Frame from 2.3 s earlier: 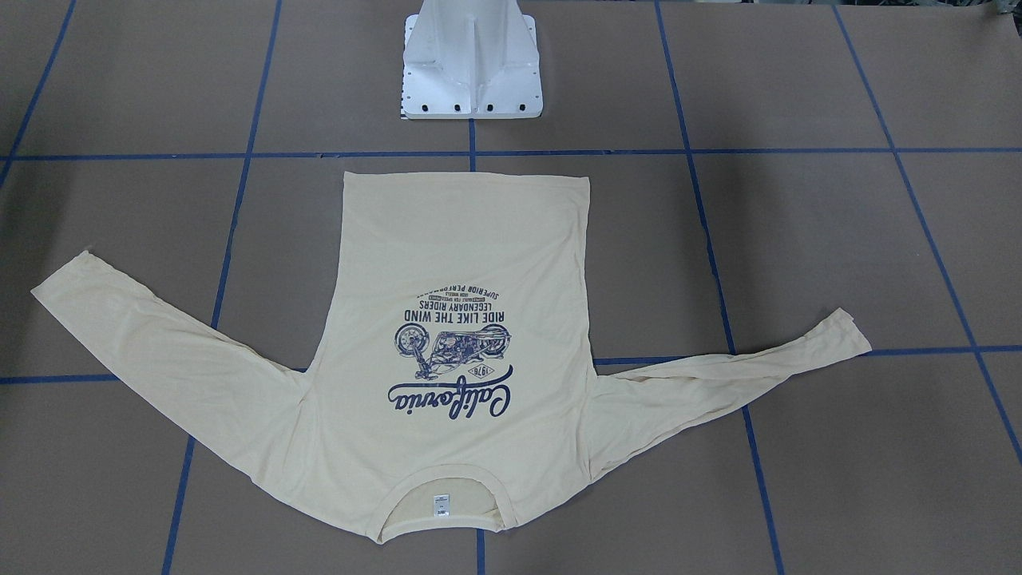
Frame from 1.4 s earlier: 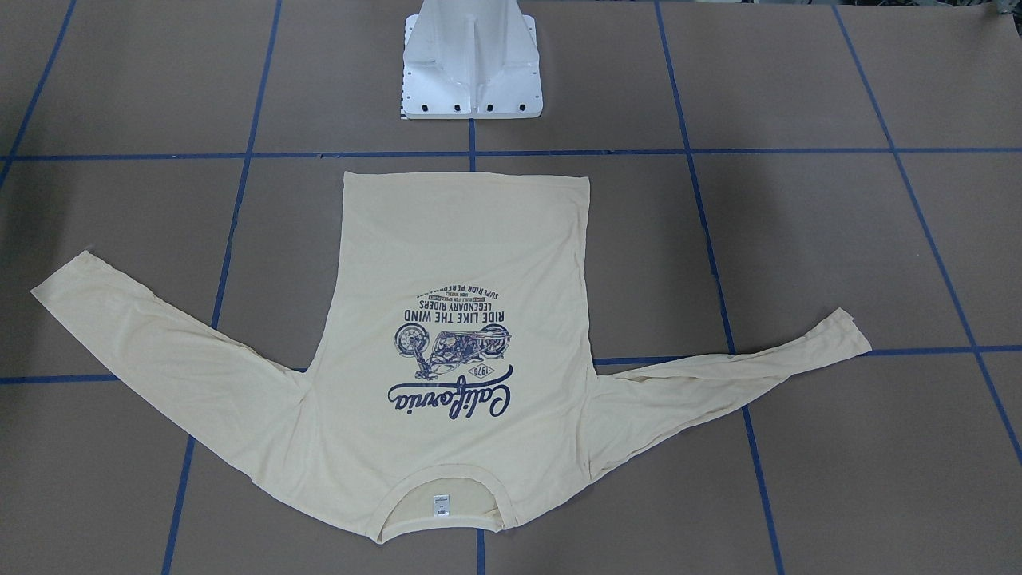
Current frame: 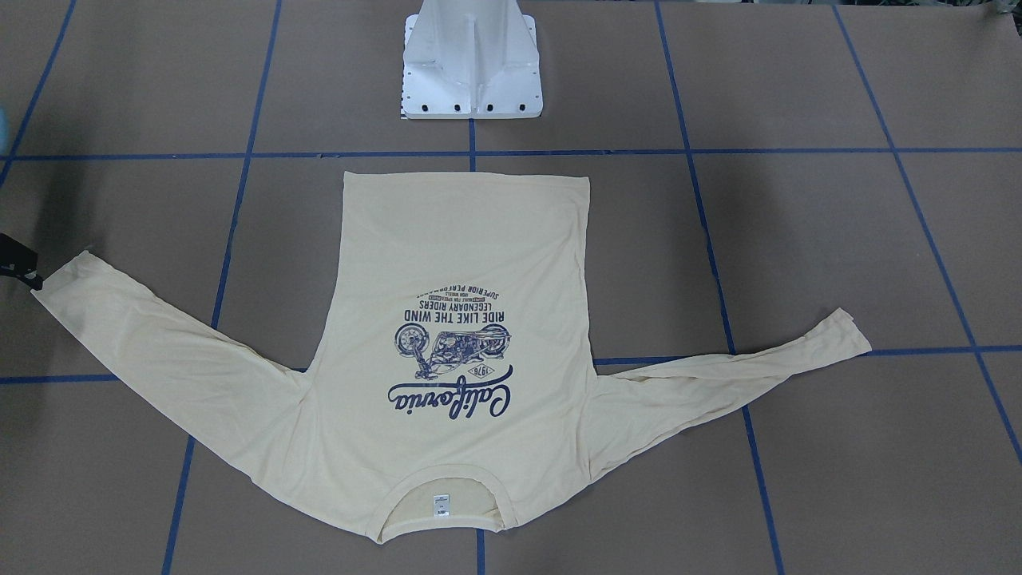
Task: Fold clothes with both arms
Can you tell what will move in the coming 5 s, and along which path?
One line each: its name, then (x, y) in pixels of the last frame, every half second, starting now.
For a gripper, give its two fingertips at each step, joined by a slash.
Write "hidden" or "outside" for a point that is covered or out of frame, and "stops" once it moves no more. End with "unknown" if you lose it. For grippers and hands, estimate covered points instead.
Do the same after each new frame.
cream long-sleeve printed shirt: (450, 364) (450, 364) (450, 364) (450, 364) (450, 364) (450, 364) (450, 364) (455, 365) (460, 366) (466, 367) (471, 366)
robot's right gripper: (41, 288)/outside (73, 279)/(14, 296) (84, 276)/(27, 293) (81, 276)/(26, 292) (80, 279)/(37, 292) (71, 288)/(61, 291) (59, 286)/(56, 288) (70, 285)/(69, 285) (154, 310)/(153, 310) (283, 316)/(281, 317) (466, 344)/(465, 345)

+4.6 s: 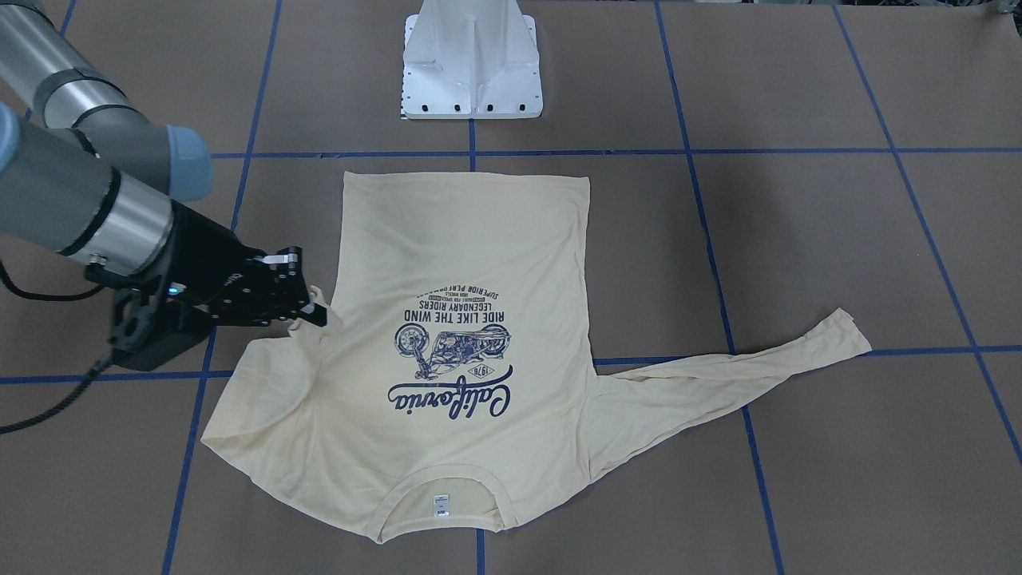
robot's left gripper: outside outside outside outside outside (1018, 291)/(954, 285) (916, 309)/(865, 312) (882, 334)/(835, 340) (871, 335)/(827, 340) (868, 334)/(823, 339) (856, 332)/(814, 336)
robot's right gripper: (331, 321)/(329, 322) (487, 348)/(485, 348) (510, 355)/(509, 356) (567, 345)/(538, 355) (585, 343)/(521, 360) (522, 338)/(456, 346) (443, 332)/(377, 340) (416, 325)/(349, 333) (409, 327)/(343, 335) stops

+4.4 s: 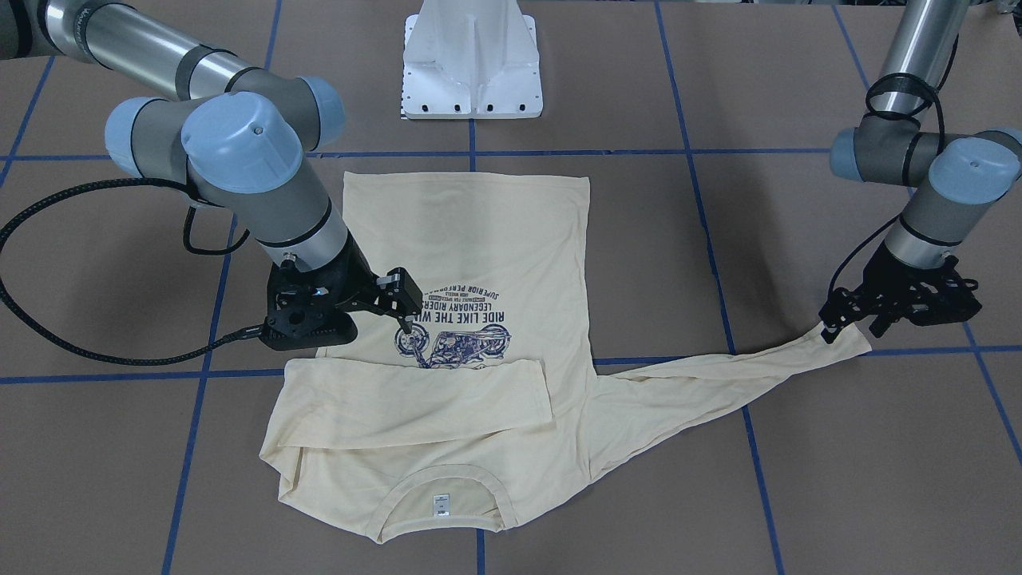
cream long-sleeve printed shirt: (474, 364) (474, 364) (474, 364) (474, 364) (473, 364) (468, 363) (460, 362) (453, 361) stops
robot's left gripper: (870, 335)/(825, 339) (859, 332)/(815, 336) (841, 335)/(821, 337) (824, 329)/(823, 329) (823, 325)/(822, 325) (752, 343)/(751, 343) (546, 342)/(545, 342) (387, 329)/(385, 329) (380, 344)/(378, 344) (372, 323)/(329, 311) (430, 315)/(377, 299)
robot's right gripper: (408, 328)/(341, 336) (405, 330)/(339, 337) (403, 331)/(337, 339) (370, 331)/(303, 338) (270, 292)/(199, 298) (186, 254)/(113, 264) (157, 235)/(84, 245) (152, 234)/(78, 244) (153, 236)/(80, 246) (161, 235)/(88, 246) (200, 231)/(130, 238)

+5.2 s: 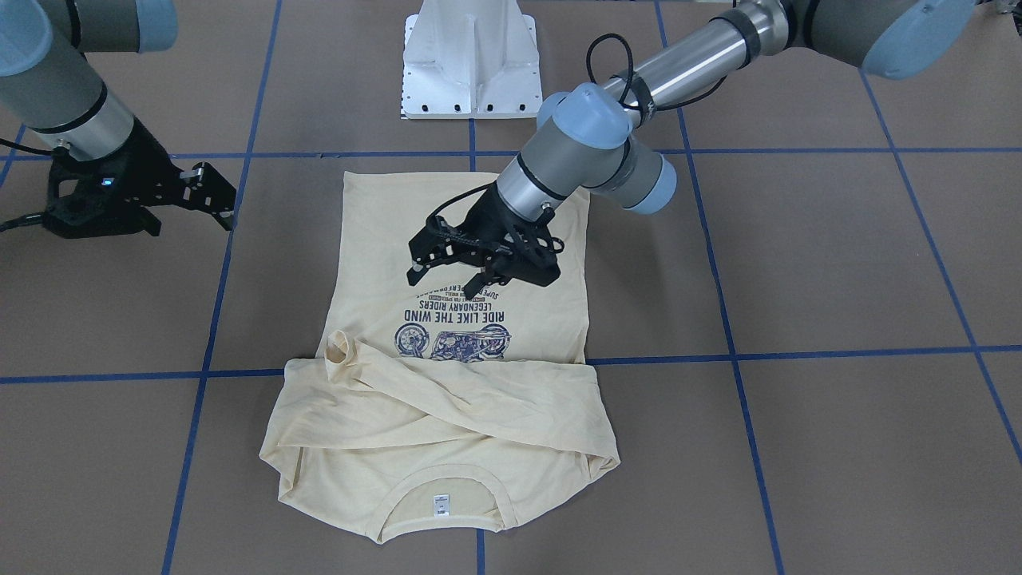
robot's left gripper: (462, 296)/(410, 281) (535, 220)/(483, 206) (551, 200)/(497, 186) (551, 199)/(498, 183) (551, 195)/(497, 179) (551, 193)/(498, 176) (551, 191)/(497, 174) (559, 191)/(506, 175) (591, 191)/(541, 185) (596, 177)/(551, 178) (603, 183)/(561, 186)
robot's right gripper: (232, 226)/(166, 231) (337, 202)/(281, 205) (373, 187)/(321, 188) (375, 185)/(329, 185) (372, 185)/(337, 185) (366, 185)/(340, 185) (362, 184)/(344, 184) (360, 174)/(359, 174) stops

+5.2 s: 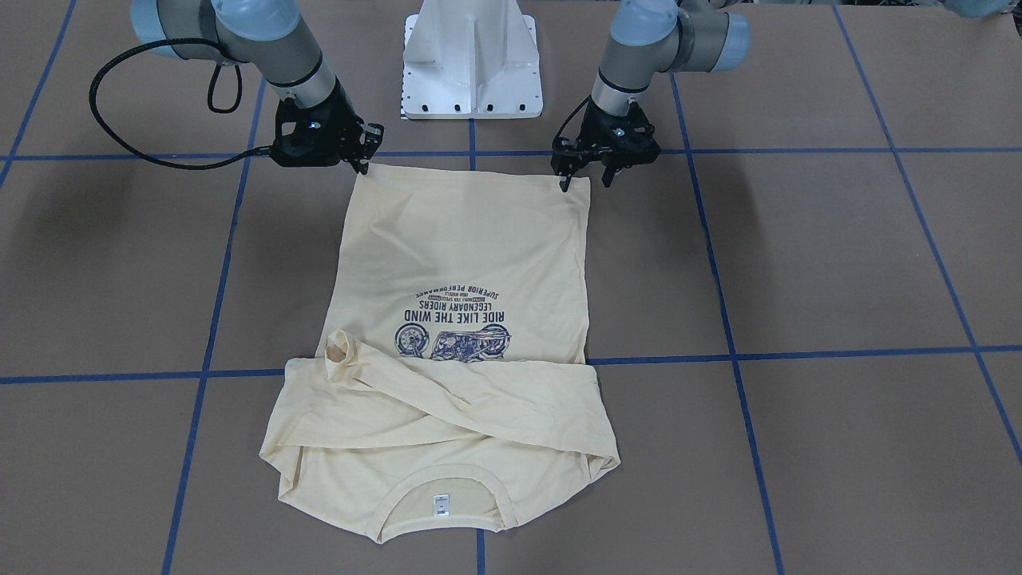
cream long-sleeve printed shirt: (450, 359) (450, 359) (450, 359) (450, 359) (450, 359) (450, 359) (451, 356) (453, 342) (455, 328) (456, 306) (455, 278)
robot's left gripper: (603, 185)/(563, 189) (598, 187)/(566, 191) (592, 187)/(565, 190) (593, 188)/(567, 191) (591, 188)/(567, 190) (592, 188)/(568, 190) (583, 188)/(571, 189) (576, 187)/(576, 187) (575, 156)/(575, 156) (559, 101)/(558, 101) (564, 72)/(564, 72)
robot's right gripper: (365, 171)/(364, 171) (363, 173)/(362, 173) (362, 174)/(361, 174) (362, 174)/(361, 174) (360, 176)/(359, 176) (359, 177)/(358, 177) (358, 178)/(357, 178) (356, 179)/(355, 179) (354, 166)/(353, 166) (335, 117)/(335, 117) (334, 120)/(333, 120)

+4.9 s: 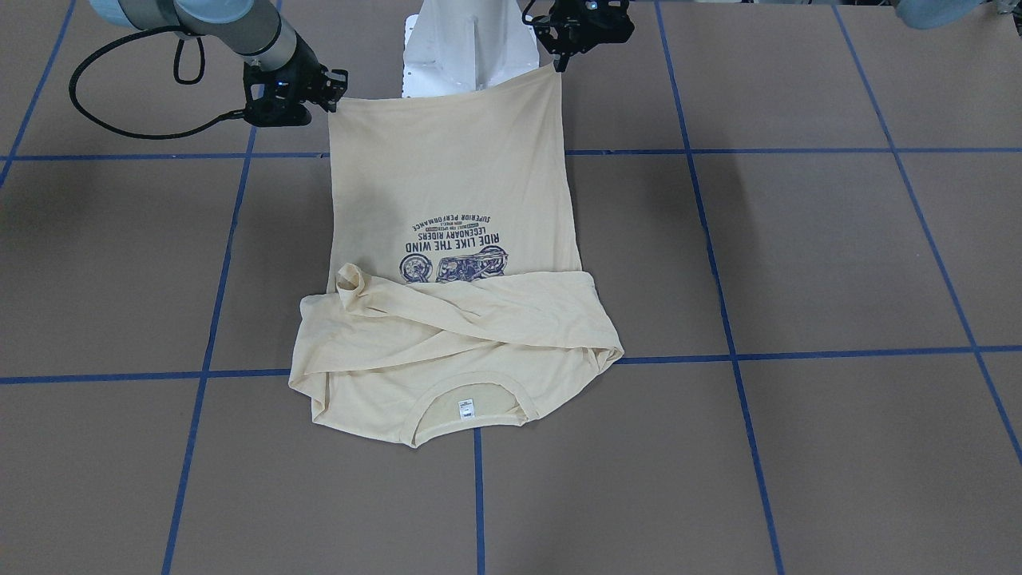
cream long-sleeve printed shirt: (455, 273) (456, 297) (457, 320) (458, 337) stops
robot's left gripper: (559, 71)/(559, 71) (578, 110)/(578, 110) (620, 211)/(619, 211) (618, 315)/(618, 315) (618, 348)/(618, 348) (617, 356)/(617, 356) (618, 357)/(618, 357) (612, 353)/(612, 353) (625, 340)/(599, 340) (653, 314)/(595, 313) (652, 305)/(593, 304)
robot's right gripper: (333, 111)/(332, 111) (310, 176)/(309, 176) (279, 271)/(278, 271) (296, 344)/(294, 344) (302, 383)/(300, 383) (303, 395)/(302, 395) (299, 397)/(297, 397) (321, 384)/(320, 384) (328, 382)/(300, 381) (334, 356)/(279, 355) (363, 300)/(313, 293)

